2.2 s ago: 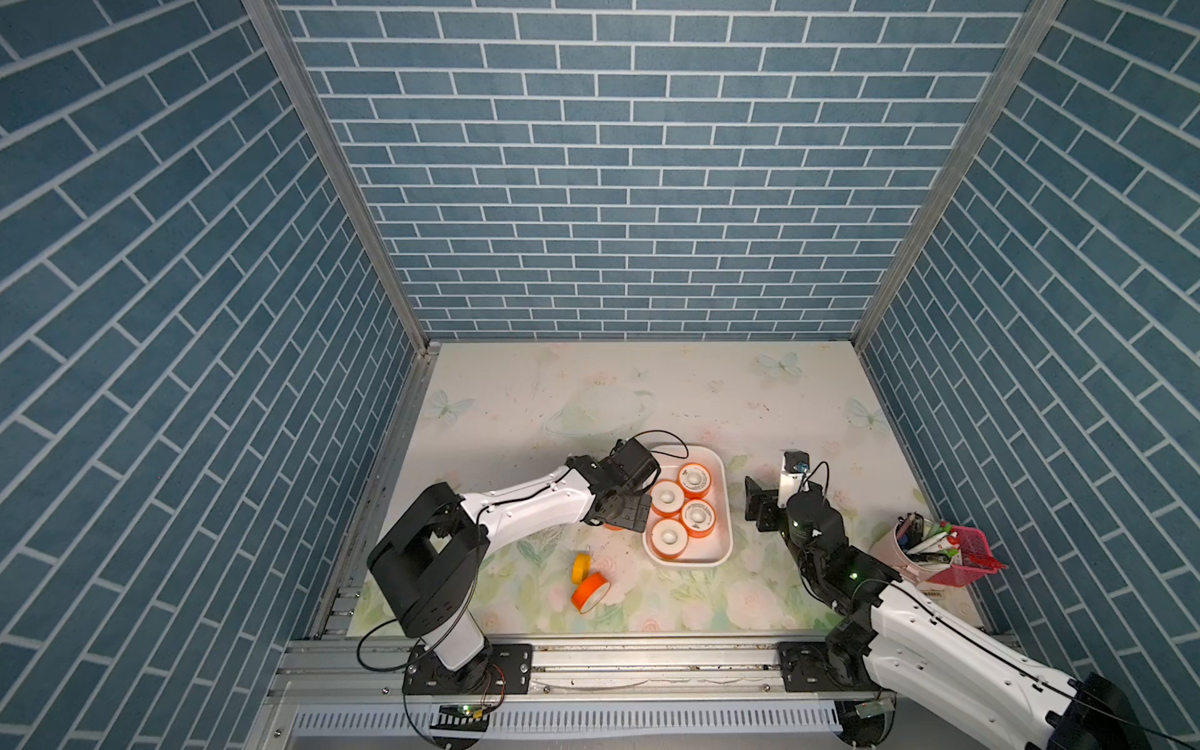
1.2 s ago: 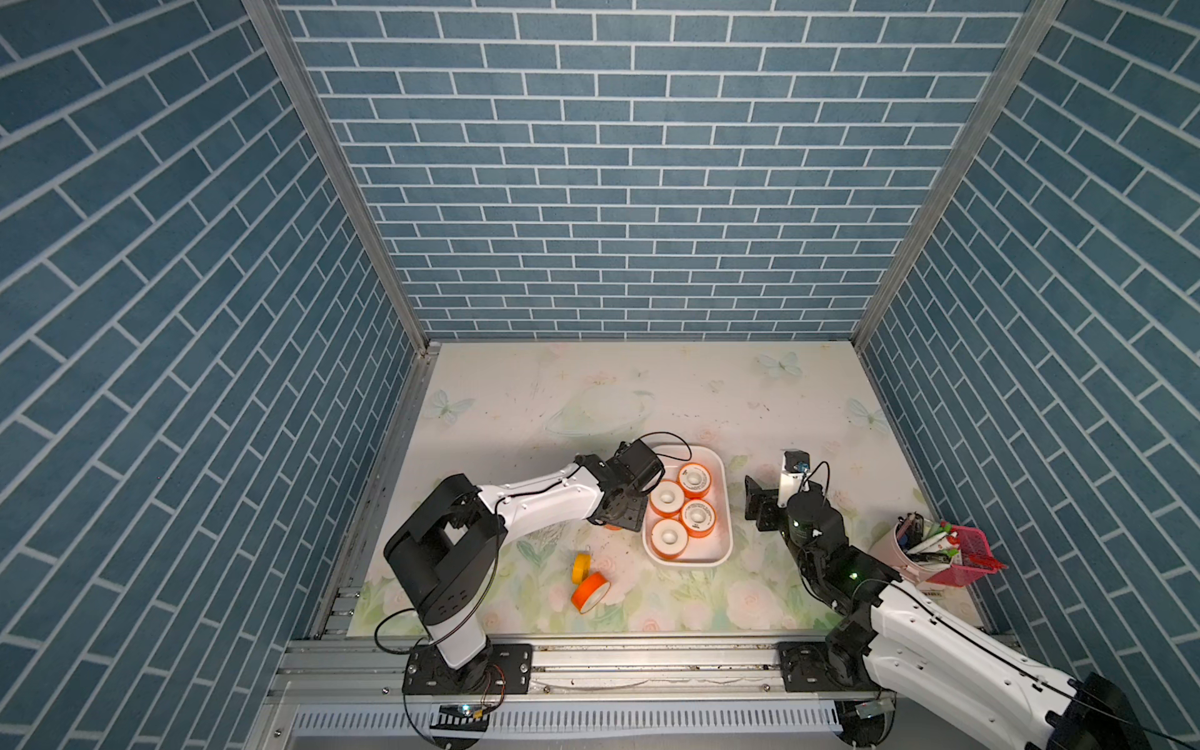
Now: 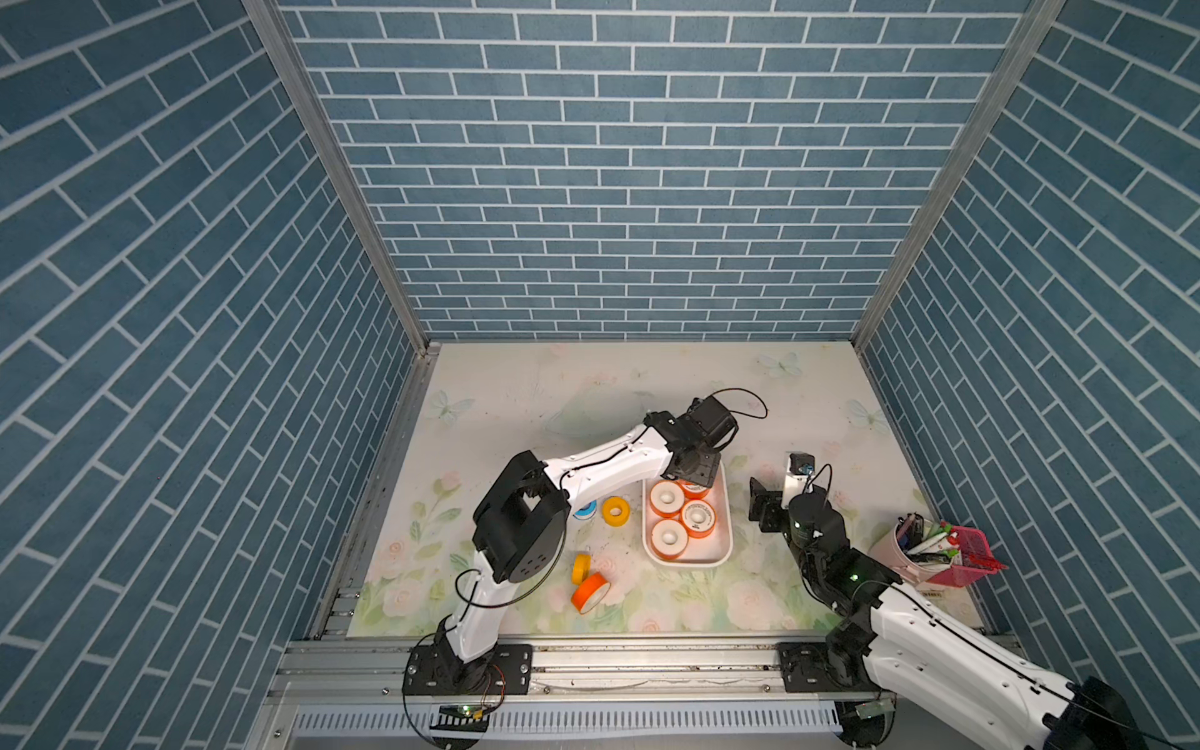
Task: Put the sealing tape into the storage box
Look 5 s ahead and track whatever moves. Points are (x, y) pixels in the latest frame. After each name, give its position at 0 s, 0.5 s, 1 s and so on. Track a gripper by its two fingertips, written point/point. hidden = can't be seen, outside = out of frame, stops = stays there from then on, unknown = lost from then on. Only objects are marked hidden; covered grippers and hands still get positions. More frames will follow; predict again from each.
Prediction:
robot's left gripper: (671, 459)/(705, 470) (680, 466)/(713, 476) (677, 466)/(715, 478) (676, 466)/(714, 478) (676, 456)/(718, 469) (615, 447)/(664, 456) (475, 459)/(529, 445) (443, 468)/(494, 447) stops
robot's right gripper: (753, 480)/(793, 480) (753, 480)/(794, 480) (753, 481)/(793, 481) (752, 481)/(793, 481) (752, 481)/(793, 481) (747, 480)/(786, 478) (670, 466)/(704, 450) (591, 530)/(622, 499) (572, 583)/(601, 543) (571, 601)/(600, 561) (575, 606)/(602, 569)

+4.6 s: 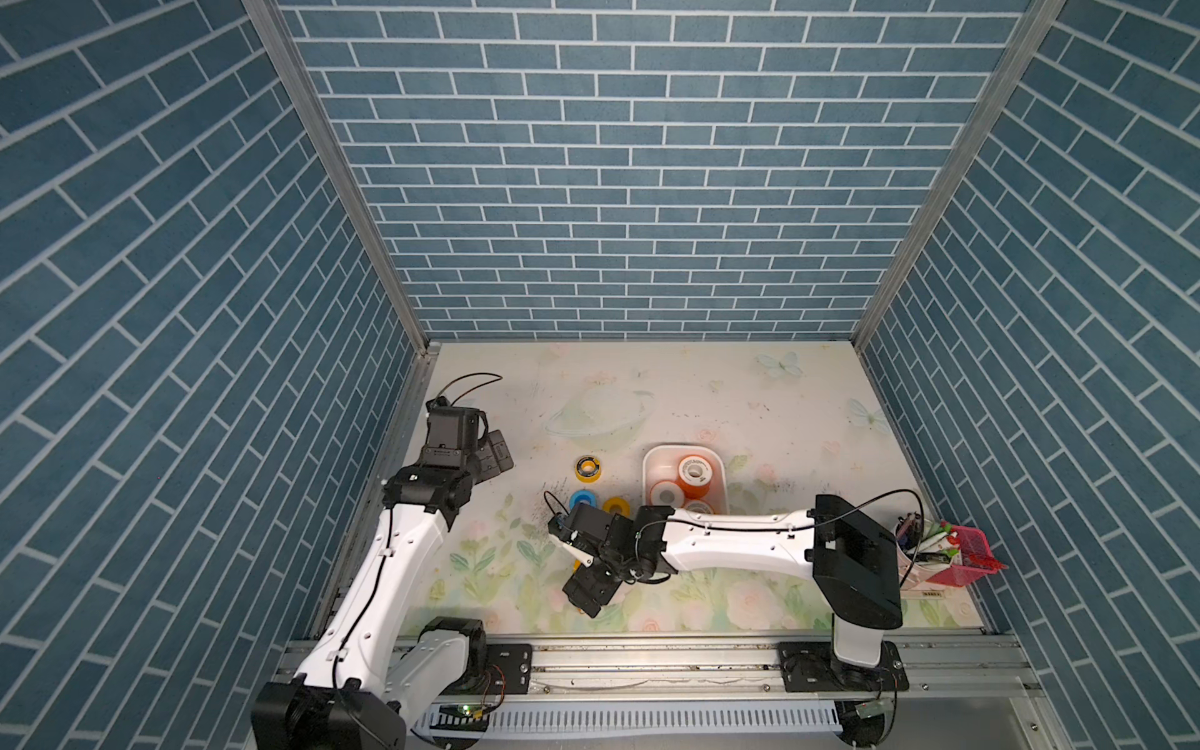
robot's right gripper: (572, 602)/(601, 563) (580, 607)/(605, 573) (581, 605)/(605, 573) (621, 521)/(650, 499) (656, 496)/(686, 479) (649, 490)/(678, 473) (647, 486)/(675, 469) (644, 486)/(675, 466) (643, 485)/(673, 466) (682, 473)/(687, 471) (691, 502)/(693, 501)

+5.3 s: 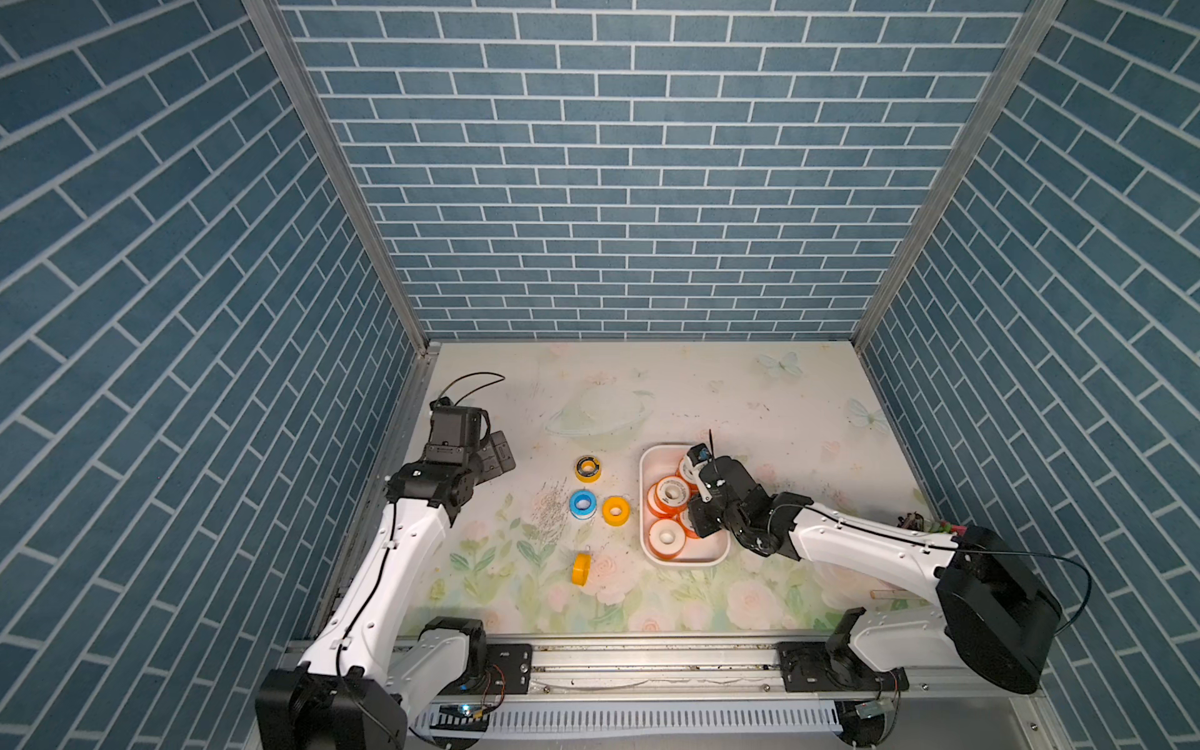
robot's left gripper: (450, 469)/(500, 449) (450, 469)/(500, 449) (450, 469)/(500, 449) (450, 469)/(500, 449) (450, 469)/(500, 449) (450, 469)/(500, 449) (450, 469)/(500, 449) (451, 469)/(501, 449) (517, 464)/(566, 454) (562, 466)/(606, 461) (570, 470)/(606, 467)
robot's right gripper: (692, 502)/(694, 501) (695, 505)/(696, 504) (687, 507)/(688, 507) (687, 505)/(689, 504) (690, 496)/(692, 496) (682, 497)/(684, 496) (682, 493)/(685, 491) (692, 483)/(696, 481) (728, 476)/(750, 471) (739, 477)/(769, 473) (739, 477)/(770, 473)

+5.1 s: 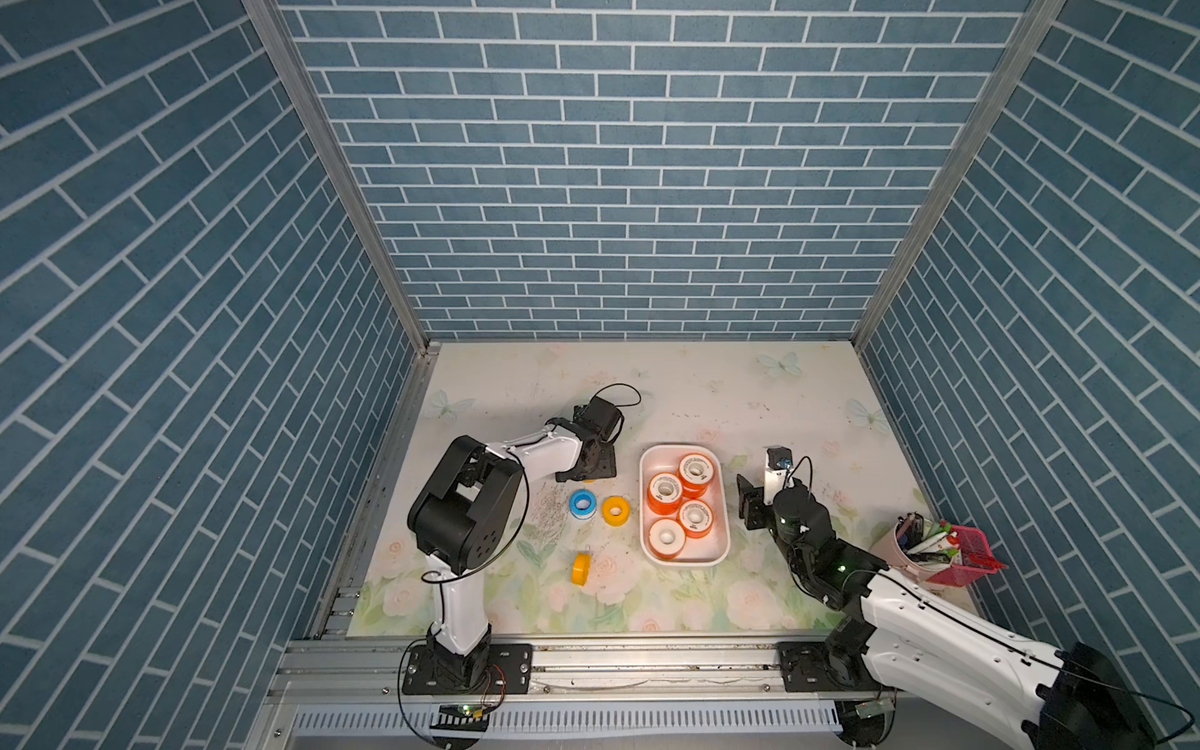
black and yellow tape roll: hidden (587, 469) hidden hidden hidden hidden hidden hidden (696, 516) stops
robot's left gripper: (571, 470)/(604, 467) (574, 469)/(600, 467) (604, 446)/(631, 446) (691, 486)/(719, 496) (687, 508)/(714, 519) (682, 504)/(709, 515) (680, 503)/(713, 516) (684, 500)/(718, 512) (638, 471)/(675, 479) (503, 463)/(544, 454) (482, 468)/(528, 457)
robot's right gripper: (739, 477)/(770, 473) (739, 477)/(769, 474) (741, 476)/(772, 473) (762, 473)/(793, 475) (762, 473)/(793, 475) (760, 474)/(790, 476) (759, 475)/(789, 477) (759, 475)/(789, 477) (752, 476)/(783, 476) (642, 452)/(669, 437) (590, 492)/(612, 467)

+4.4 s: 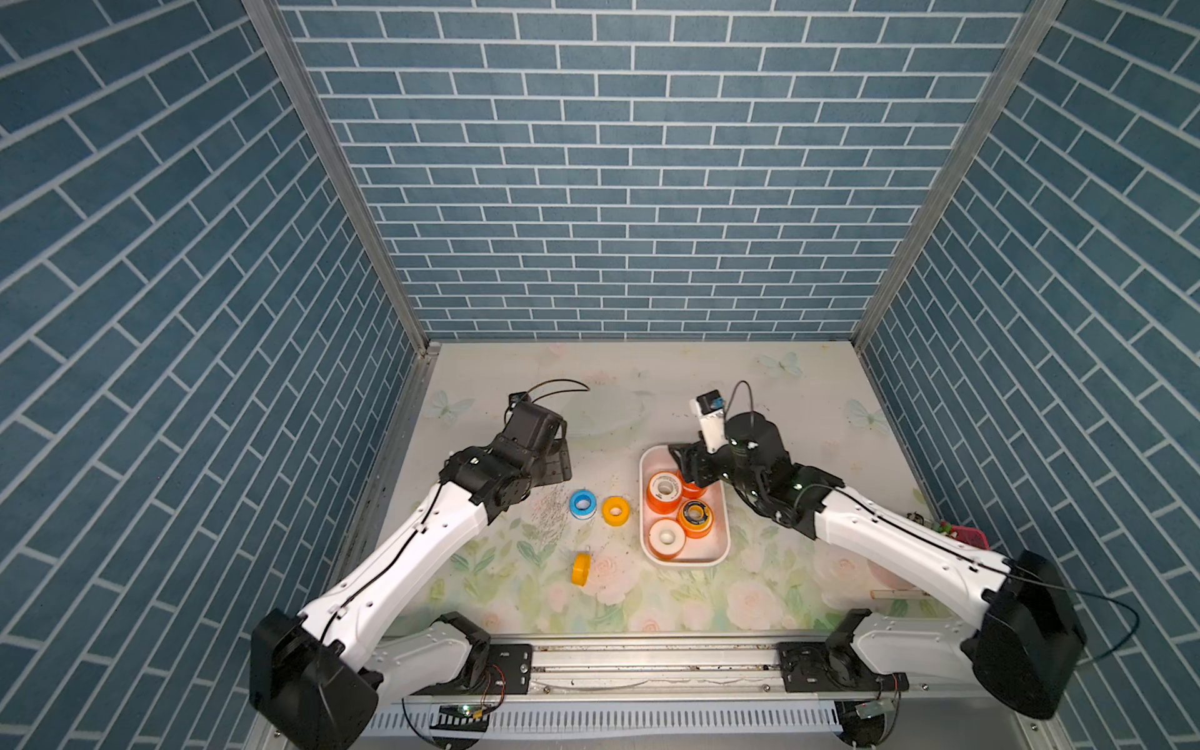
robot's left gripper: (522, 462)/(563, 455) (481, 470)/(527, 458) stops
robot's right gripper: (670, 449)/(699, 436) (592, 487)/(615, 462) (597, 512)/(617, 482) (599, 526)/(616, 496) (605, 525)/(618, 499) (605, 522)/(617, 499) (608, 499)/(623, 475) (660, 533)/(676, 510) (658, 541)/(674, 518) stops

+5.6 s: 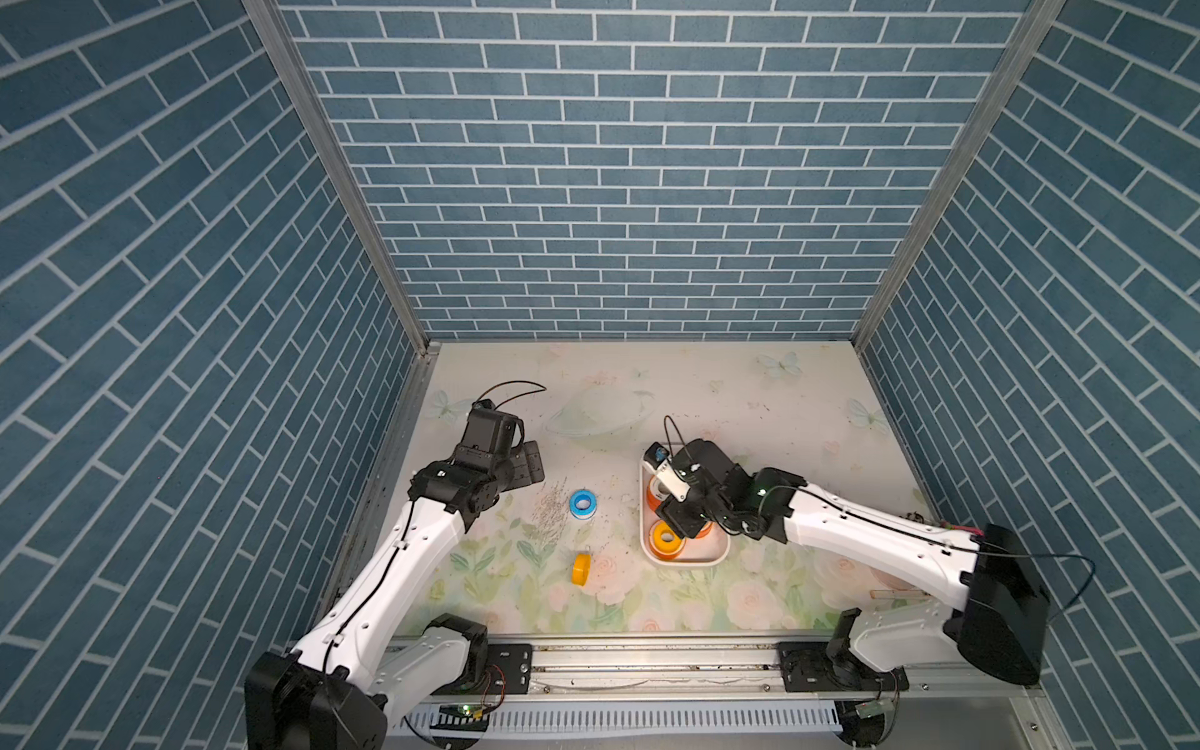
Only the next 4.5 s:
robot's left gripper: (488, 469)/(534, 458) (545, 489)/(591, 486) (559, 504)/(603, 503) (567, 506)/(600, 505) (573, 495)/(599, 494) (656, 437)/(684, 439) (690, 460)/(716, 466) (686, 460)/(715, 468) stops
robot's right gripper: (658, 512)/(680, 487) (731, 475)/(769, 465) (744, 489)/(784, 484) stops

